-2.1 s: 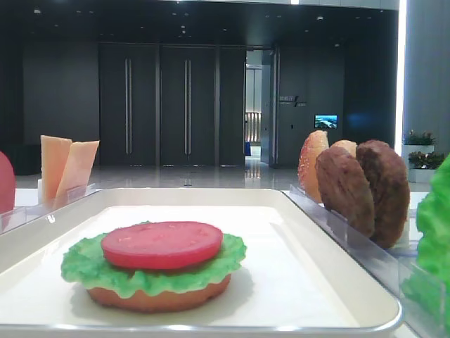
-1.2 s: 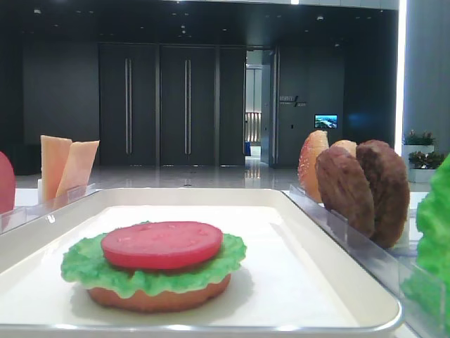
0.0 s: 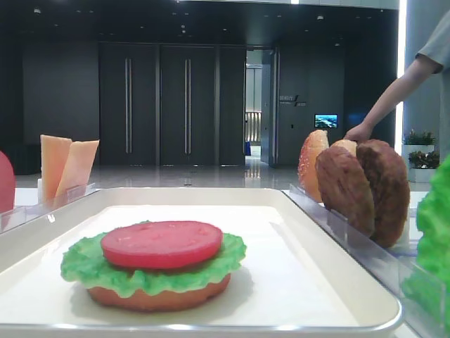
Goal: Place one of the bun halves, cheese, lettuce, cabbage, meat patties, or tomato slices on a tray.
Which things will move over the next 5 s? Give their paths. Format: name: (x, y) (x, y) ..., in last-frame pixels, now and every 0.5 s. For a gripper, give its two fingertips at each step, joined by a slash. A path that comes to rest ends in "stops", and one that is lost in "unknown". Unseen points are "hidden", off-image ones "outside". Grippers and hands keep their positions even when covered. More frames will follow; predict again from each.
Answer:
brown meat patty: (345, 193) (345, 193) (345, 193) (345, 193) (345, 193) (345, 193) (345, 193) (345, 193) (346, 193) (340, 164) (323, 97)
robot's right gripper: outside (387, 57)/outside (296, 84)/(372, 94) (278, 107)/(339, 115) (279, 138)/(337, 142) (291, 143)/(348, 146) (292, 171)/(349, 171) (309, 176)/(356, 172) (316, 175)/(352, 172) (331, 174)/(343, 172) (324, 93)/(337, 94)

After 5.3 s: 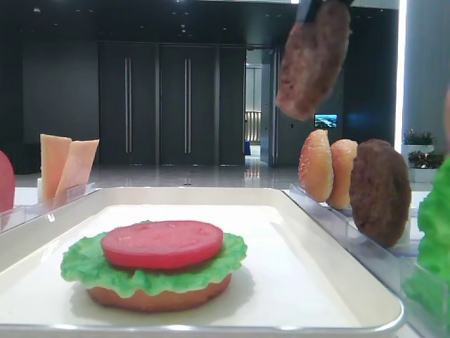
brown meat patty: (314, 60) (175, 48) (98, 86) (123, 163) (143, 187) (146, 199) (154, 220) (158, 229) (159, 233) stops
robot's right gripper: (308, 31)/(321, 35) outside/(187, 11) (103, 44)/(116, 61) (143, 131)/(154, 144) (152, 156)/(163, 168) (161, 163)/(171, 175) (152, 156)/(193, 200) (197, 72)/(252, 136) (414, 79)/outside outside outside

